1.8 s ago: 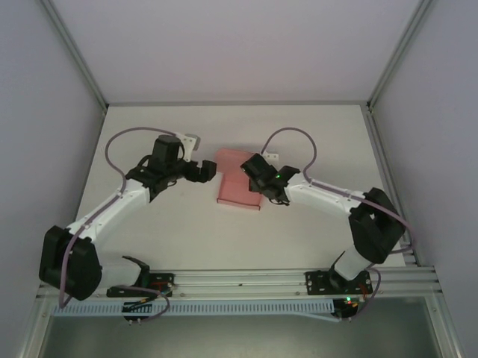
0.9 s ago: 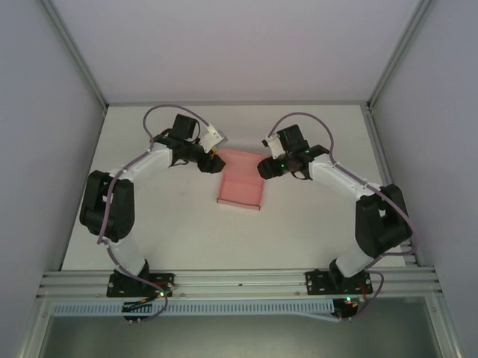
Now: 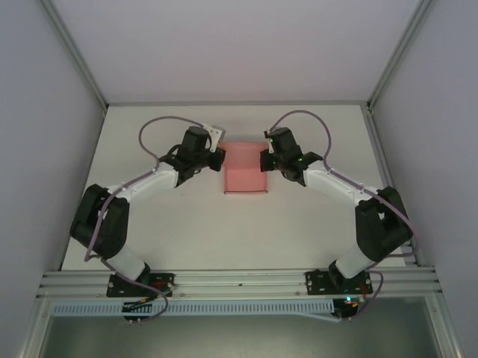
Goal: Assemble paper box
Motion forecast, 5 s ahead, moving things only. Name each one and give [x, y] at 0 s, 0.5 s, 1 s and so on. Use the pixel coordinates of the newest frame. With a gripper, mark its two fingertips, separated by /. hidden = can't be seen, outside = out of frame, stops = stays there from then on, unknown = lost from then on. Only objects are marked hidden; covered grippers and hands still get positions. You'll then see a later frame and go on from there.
pink paper box: [245, 168] [238, 160] [236, 169] [236, 173] [237, 177] [237, 179] [238, 179] [239, 180] [241, 180] [240, 182] [237, 183]
robot's left gripper: [223, 150]/[223, 150] [217, 144]/[217, 144] [218, 152]/[218, 152] [216, 159]/[217, 159] [211, 175]/[222, 175] [198, 165]/[223, 164] [204, 162]/[223, 156] [217, 170]/[229, 167] [220, 173]/[228, 170] [222, 173]/[225, 171] [219, 174]/[221, 173]
robot's right gripper: [265, 154]/[265, 154] [257, 147]/[257, 147] [256, 156]/[256, 156] [253, 164]/[254, 164] [256, 177]/[258, 177] [258, 180]/[259, 180] [256, 180]/[259, 180] [253, 183]/[261, 181] [261, 197]/[279, 193] [264, 195]/[289, 195] [267, 183]/[290, 191]

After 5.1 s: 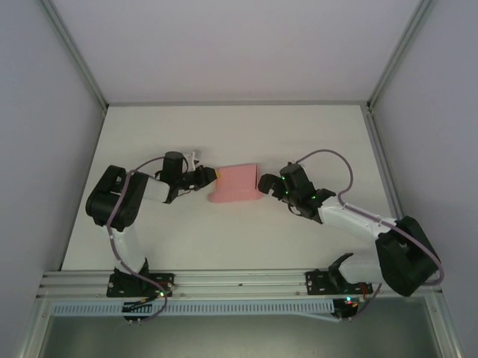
pink paper box: [236, 183] [234, 184] [235, 183] [241, 182] [251, 184] [252, 183] [251, 183] [250, 190] [247, 200] [243, 202] [243, 201]
robot's left gripper: [218, 174]/[220, 173] [218, 175]/[219, 174] [216, 175]/[218, 173] [213, 153]/[230, 164] [236, 173]/[248, 200] [232, 174]/[244, 200] [236, 178]/[242, 192] [236, 184]/[241, 196] [231, 197]/[233, 207] stops
robot's right gripper: [263, 181]/[285, 189] [244, 174]/[259, 182] [242, 172]/[248, 177] [253, 170]/[258, 176] [262, 170]/[267, 179] [263, 171]/[266, 182] [264, 172]/[267, 182] [267, 167]/[279, 190] [288, 164]/[307, 170] [261, 186]/[276, 180] [263, 189]/[268, 186]

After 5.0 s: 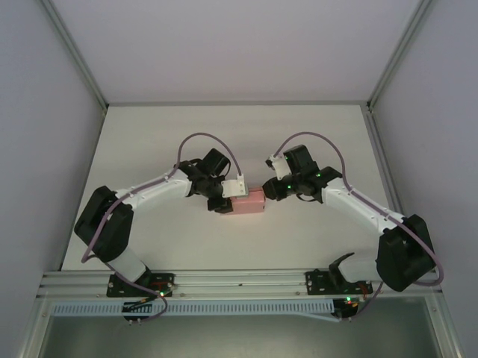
robot's left gripper: [232, 196]/[233, 206] [232, 194]/[234, 204] [231, 194]/[232, 204] [230, 194]/[232, 204] [231, 194]/[233, 204] [231, 191]/[234, 205] [230, 172]/[241, 197] [210, 177]/[226, 188] [217, 190]/[220, 191] stops

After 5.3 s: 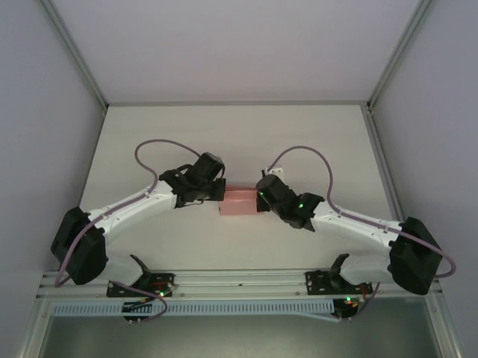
pink paper box: [240, 201] [241, 204] [240, 207] [237, 208] stops
robot's left gripper: [221, 189]/[221, 189] [221, 199]/[221, 199] [212, 202]/[238, 205] [196, 197]/[220, 191] [209, 203]/[226, 199] [213, 202]/[226, 198] [213, 202]/[226, 198] [212, 203]/[225, 199] [208, 201]/[221, 197] [211, 204]/[213, 203] [213, 201]/[213, 201]
robot's right gripper: [261, 191]/[261, 191] [262, 195]/[262, 195] [257, 200]/[257, 200] [257, 200]/[257, 200] [257, 201]/[257, 201] [247, 206]/[261, 202] [254, 191]/[269, 193] [254, 200]/[260, 201] stops

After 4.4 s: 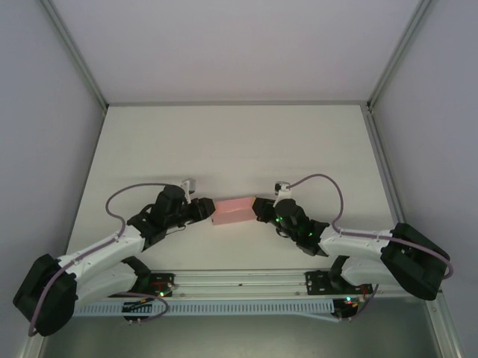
pink paper box: [234, 210] [235, 210] [236, 209] [236, 209] [236, 209] [236, 209] [236, 208] [241, 186] [244, 174] [243, 181] [243, 183]
robot's left gripper: [209, 205]/[215, 203] [213, 201]/[213, 201] [211, 199]/[221, 200] [195, 167]/[220, 167] [167, 159]/[195, 155] [158, 161]/[185, 156] [157, 163]/[184, 158] stops
robot's right gripper: [254, 200]/[256, 200] [255, 200]/[257, 200] [255, 198]/[257, 198] [247, 190]/[271, 184] [228, 202]/[240, 176] [235, 217]/[236, 191] [233, 213]/[233, 203] [241, 186]/[242, 177] [242, 175]/[242, 167] [244, 191]/[244, 173] [235, 196]/[239, 167]

